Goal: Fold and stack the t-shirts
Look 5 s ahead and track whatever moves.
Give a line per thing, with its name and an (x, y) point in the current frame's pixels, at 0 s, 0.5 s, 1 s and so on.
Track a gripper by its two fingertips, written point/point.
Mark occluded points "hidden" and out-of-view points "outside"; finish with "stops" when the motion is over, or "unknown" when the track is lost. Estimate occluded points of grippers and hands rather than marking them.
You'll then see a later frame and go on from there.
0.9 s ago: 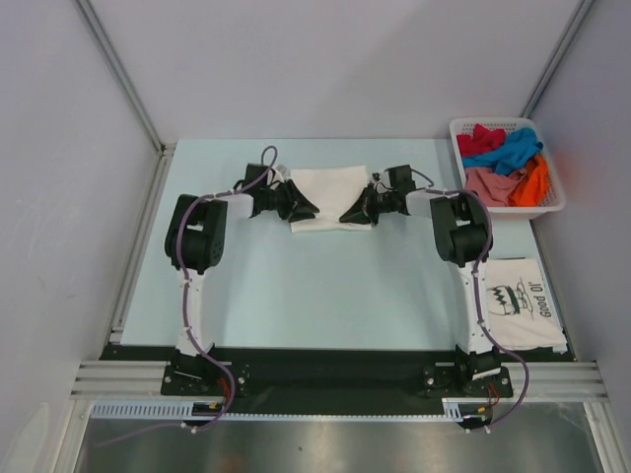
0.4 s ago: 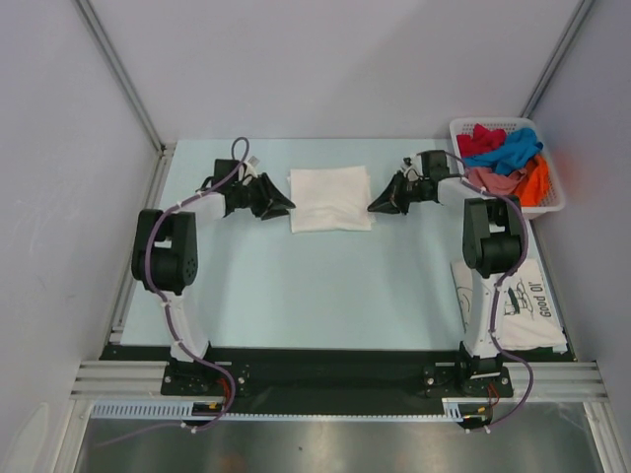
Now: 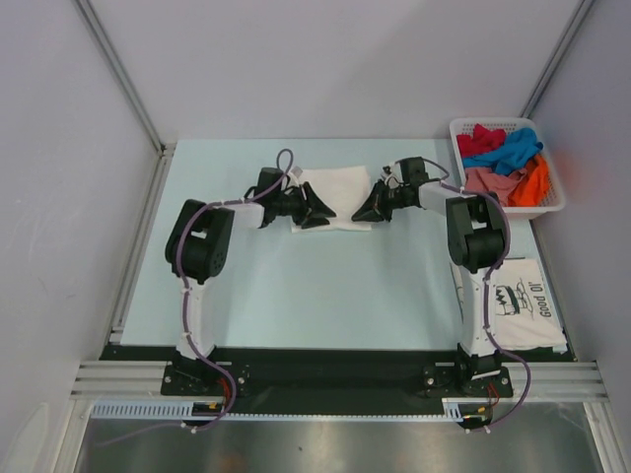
robot's left gripper: (328, 221)/(334, 214) (305, 234)/(314, 225) (350, 253)/(359, 232) (360, 241)/(364, 218) (356, 236)/(359, 218) (357, 228)/(358, 219) (346, 230)/(346, 230) (347, 224)/(347, 224) stops
robot's right gripper: (353, 218)/(353, 219) (380, 230)/(382, 231) (393, 218)/(405, 218) (407, 224)/(422, 223) (407, 228)/(421, 228) (411, 225)/(425, 227) (389, 212)/(404, 221) (370, 208)/(380, 223) (365, 200)/(372, 216) (361, 197)/(366, 211) (362, 198)/(363, 199)

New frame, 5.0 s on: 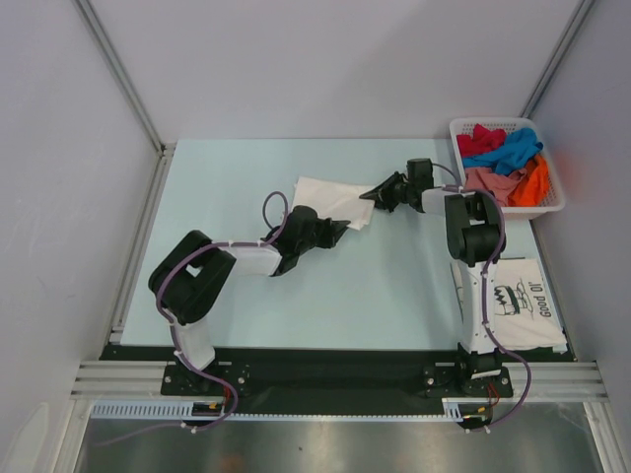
folded plain white t-shirt: (332, 204) (346, 225) (401, 256) (452, 267) (468, 267) (484, 266) (502, 271) (505, 278) (507, 287) (508, 298) (508, 298)
robot's left gripper: (349, 223)/(349, 223) (339, 254)/(347, 245) (309, 274)/(320, 276) (313, 270)/(322, 271) (309, 266)/(317, 267) (304, 268)/(312, 267) (307, 271)/(314, 270) stops
robot's right gripper: (362, 198)/(363, 199) (379, 215)/(380, 216) (438, 243)/(439, 244) (498, 254)/(498, 255) (522, 246)/(522, 247) (536, 256)/(536, 257) (559, 264)/(558, 265) (562, 281)/(562, 282) (553, 298)/(553, 299) (556, 312)/(558, 322) (518, 248)/(530, 263)

